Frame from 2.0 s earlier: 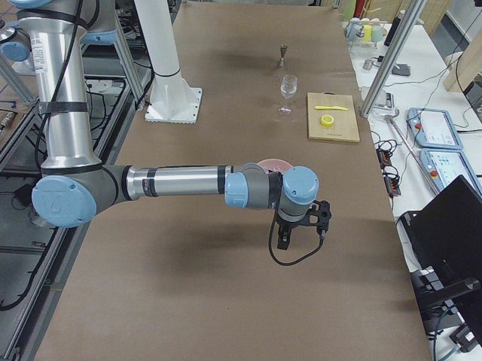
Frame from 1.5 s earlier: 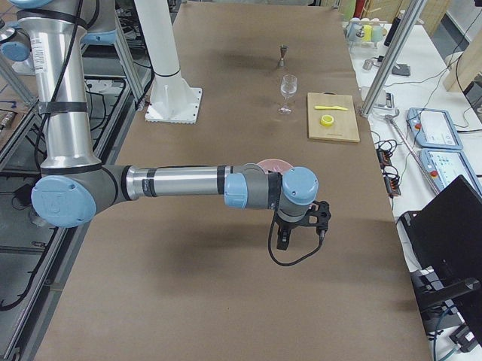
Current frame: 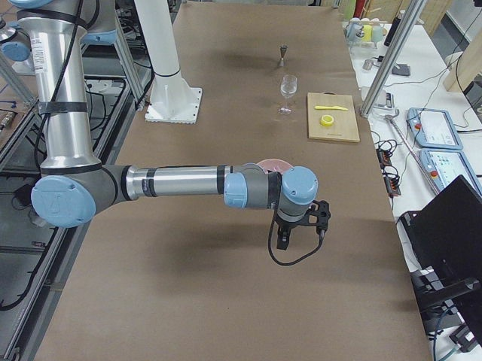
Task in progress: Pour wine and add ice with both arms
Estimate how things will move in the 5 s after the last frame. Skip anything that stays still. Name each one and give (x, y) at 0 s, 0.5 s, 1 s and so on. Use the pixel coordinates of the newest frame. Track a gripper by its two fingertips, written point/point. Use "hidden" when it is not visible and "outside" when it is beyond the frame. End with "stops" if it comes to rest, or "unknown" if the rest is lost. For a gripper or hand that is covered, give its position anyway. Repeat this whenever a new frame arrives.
robot's left gripper: outside outside outside outside (279, 1)/(283, 7) (271, 24)/(277, 31) (266, 39)/(272, 46) (268, 45)/(274, 53) (270, 49)/(277, 58) (275, 48)/(282, 56) (280, 49)/(288, 57)
robot's right gripper: (284, 216)/(281, 243) (284, 216)/(281, 243) (284, 217)/(282, 244) (284, 215)/(281, 242) (283, 214)/(281, 241) (282, 213)/(281, 239) (283, 212)/(281, 237) (283, 210)/(282, 236) stops

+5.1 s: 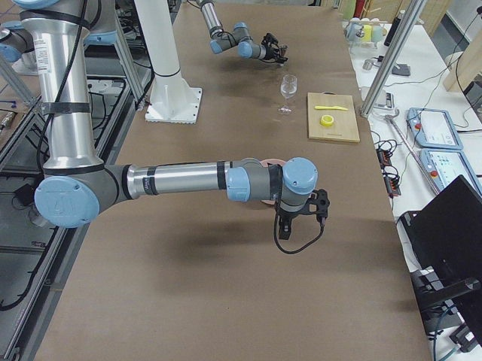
steel jigger: (283, 56) (283, 56) (284, 54) (292, 41) (300, 28) (298, 31) (294, 37) (289, 44) (278, 57) (278, 61) (278, 64)
robot's left gripper: (280, 49)/(288, 57) (282, 49)/(290, 57) (287, 51)/(290, 53) (294, 37)/(296, 38) (306, 24)/(308, 25) (314, 18)/(315, 20) (310, 29)/(309, 31) (293, 50)/(291, 53) (283, 61)/(281, 64) (281, 65)/(278, 67) (283, 69)/(281, 72)
robot's right gripper: (283, 207)/(282, 233) (283, 207)/(282, 233) (283, 207)/(282, 233) (283, 206)/(282, 232) (283, 203)/(281, 229) (283, 199)/(282, 225) stops

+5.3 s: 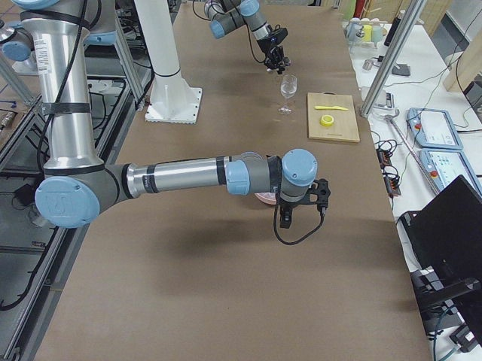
steel jigger: (279, 66) (280, 63) (279, 60) (278, 59) (277, 57) (279, 53) (281, 50) (283, 46) (287, 40) (292, 35) (296, 31)
robot's left gripper: (285, 69)/(282, 72) (285, 65)/(283, 68) (284, 62)/(281, 66) (283, 58)/(280, 62) (283, 56)/(280, 60) (286, 52)/(283, 56) (288, 50)/(285, 54) (290, 46)/(287, 51) (292, 42)/(290, 46) (302, 35)/(301, 39) (302, 31)/(303, 33)

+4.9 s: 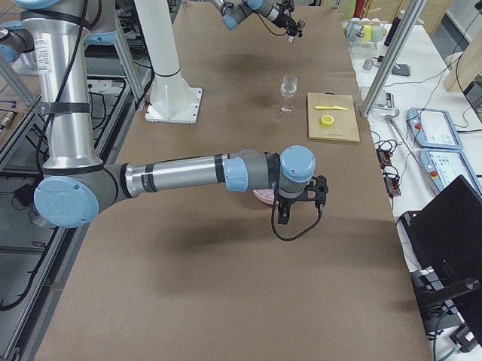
steel jigger: (297, 31) (295, 30) (293, 29) (291, 30) (289, 33) (288, 37) (286, 43) (285, 47) stops
robot's left gripper: (303, 31)/(303, 34) (302, 29)/(302, 31) (299, 27)/(300, 30) (298, 24)/(299, 27) (297, 25)/(298, 27) (293, 37)/(294, 39) (291, 42)/(292, 45) (291, 42)/(292, 45) (290, 40)/(292, 46) (288, 39)/(291, 47) (287, 37)/(290, 45)
robot's right gripper: (284, 192)/(282, 218) (283, 190)/(283, 215) (280, 178)/(283, 200) (273, 161)/(277, 180) stops

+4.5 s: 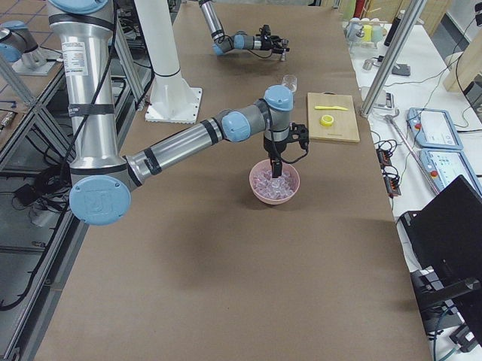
robot's left gripper: (288, 39)/(291, 47) (287, 37)/(290, 45) (286, 33)/(288, 41) (285, 32)/(287, 39) (278, 22)/(280, 31) (281, 16)/(280, 27) (293, 3)/(292, 14) outside/(296, 6) outside/(298, 4) stops
robot's right gripper: (271, 158)/(275, 177) (271, 159)/(275, 178) (271, 160)/(275, 180) (271, 161)/(275, 180) (271, 161)/(275, 180) (270, 160)/(274, 178) (268, 160)/(274, 177) (278, 164)/(286, 179) (278, 169)/(287, 184) (275, 172)/(283, 188) (276, 178)/(280, 186)

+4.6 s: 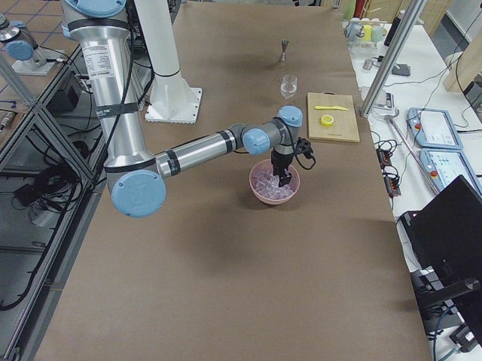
clear ice cube: (279, 186) (279, 186) (279, 186) (279, 186) (279, 185) (279, 185) (285, 167) (296, 134) (300, 111) (301, 95) (300, 81)
robot's left gripper: outside/(299, 3) outside/(299, 2) outside/(300, 2) outside/(300, 2) outside/(300, 2) outside/(299, 2) outside/(300, 1) outside outside outside outside
robot's right gripper: (275, 174)/(282, 188) (276, 178)/(279, 186) (275, 179)/(279, 188) (273, 179)/(277, 188) (272, 180)/(276, 189) (273, 182)/(276, 188) (286, 160)/(288, 166) (295, 127)/(297, 133) (297, 109)/(298, 115) (301, 86)/(302, 92) (299, 74)/(300, 80)

